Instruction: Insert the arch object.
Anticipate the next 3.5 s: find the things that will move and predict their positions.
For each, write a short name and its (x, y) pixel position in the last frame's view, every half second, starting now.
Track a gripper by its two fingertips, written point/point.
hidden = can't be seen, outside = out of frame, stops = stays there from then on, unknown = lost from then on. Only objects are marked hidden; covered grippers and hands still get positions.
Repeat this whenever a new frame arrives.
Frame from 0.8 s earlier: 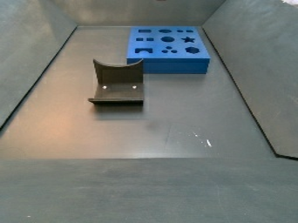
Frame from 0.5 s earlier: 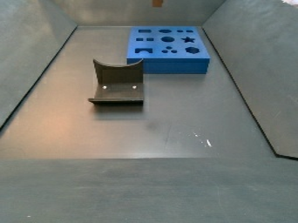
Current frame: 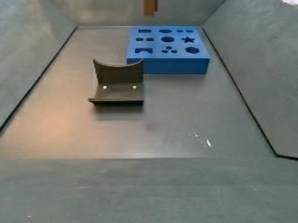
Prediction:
brown arch peg: (150, 7) (145, 11) (145, 15) (145, 19) (144, 22) (145, 24) (142, 25) (142, 27)
robot gripper: outside outside outside outside (135, 4)/(142, 1) (136, 7)/(143, 3) (134, 13)/(142, 9) (134, 22)/(142, 18)

